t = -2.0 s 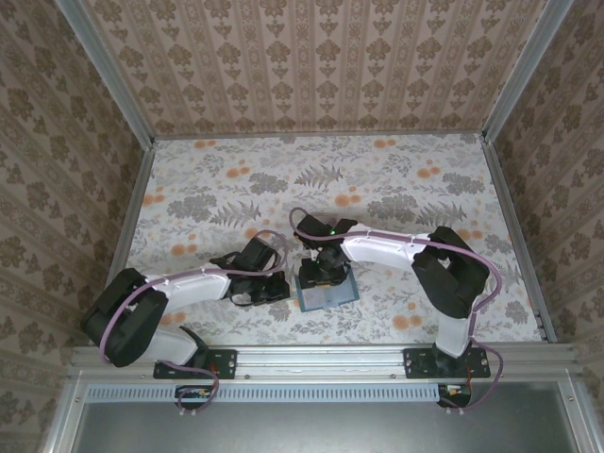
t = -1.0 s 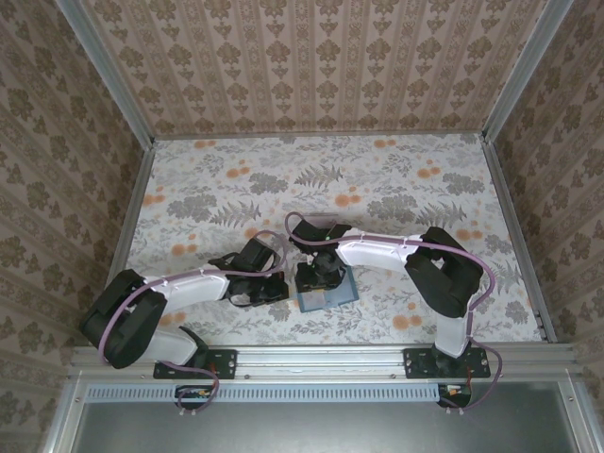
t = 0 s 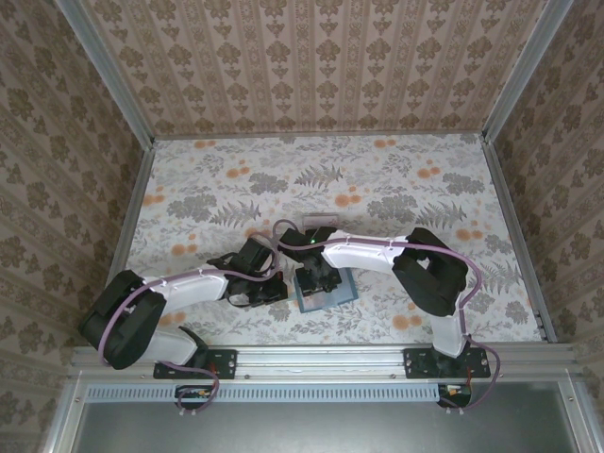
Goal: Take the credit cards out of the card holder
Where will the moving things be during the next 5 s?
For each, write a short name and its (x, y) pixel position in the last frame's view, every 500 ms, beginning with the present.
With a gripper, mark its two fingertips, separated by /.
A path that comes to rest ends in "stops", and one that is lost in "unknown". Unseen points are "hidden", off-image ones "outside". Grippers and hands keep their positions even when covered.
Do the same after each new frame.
robot's left gripper: (285, 297)/(286, 297) (282, 297)/(283, 297) (281, 298)/(281, 298) (282, 294)/(283, 294) (293, 277)/(297, 277) (301, 283)/(302, 283) (300, 285)/(301, 285) stops
robot's right gripper: (311, 292)/(323, 289) (323, 285)/(327, 284) (339, 278)/(342, 277) (346, 280)/(353, 278) (340, 273)/(349, 271) (319, 282)/(326, 282) (331, 287)/(337, 287) (324, 278)/(330, 278) (310, 282)/(316, 283) (312, 284)/(317, 284) (316, 284)/(322, 284)

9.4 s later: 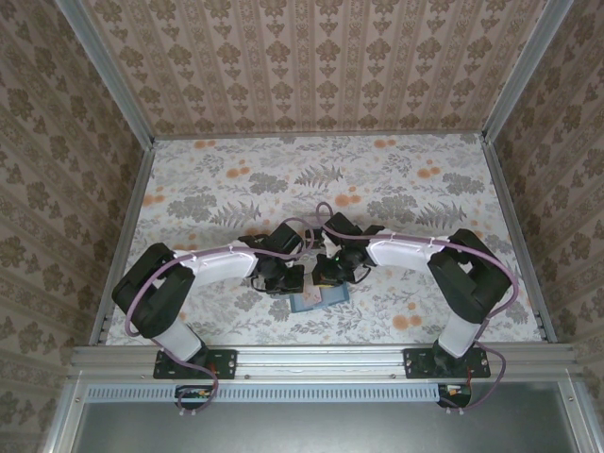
pink credit card: (311, 289) (317, 286) (320, 284) (320, 283) (320, 283) (320, 281) (322, 276) (323, 271) (328, 244) (319, 222) (322, 221)
robot's left gripper: (298, 291)/(299, 291) (296, 291)/(298, 291) (290, 286)/(295, 286) (283, 269)/(289, 269) (303, 285)/(307, 285) (307, 282)/(311, 282) (308, 286)/(309, 286) (303, 282)/(307, 282) (275, 263)/(281, 262) (251, 272)/(260, 269) (247, 275)/(257, 271)
robot's right gripper: (315, 284)/(318, 284) (323, 282)/(326, 282) (323, 270)/(325, 270) (330, 247)/(333, 247) (328, 275)/(333, 275) (326, 278)/(331, 279) (322, 280)/(326, 281) (324, 274)/(325, 274) (334, 238)/(334, 237) (325, 210)/(325, 209) (325, 214)/(325, 214)

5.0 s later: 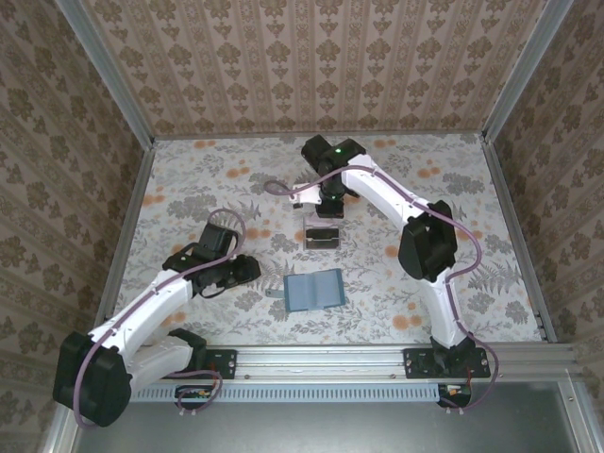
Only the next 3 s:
robot's left gripper: (247, 275)/(257, 271) (246, 275)/(256, 271) (242, 275)/(258, 270) (205, 239)/(238, 234) (172, 228)/(205, 225) (176, 211)/(208, 208) (181, 217)/(214, 215)
robot's right gripper: (325, 214)/(325, 214) (322, 218)/(322, 217) (325, 210)/(326, 201) (364, 206)/(389, 183) (408, 219)/(441, 218) (403, 211)/(435, 211) (403, 208)/(435, 207)

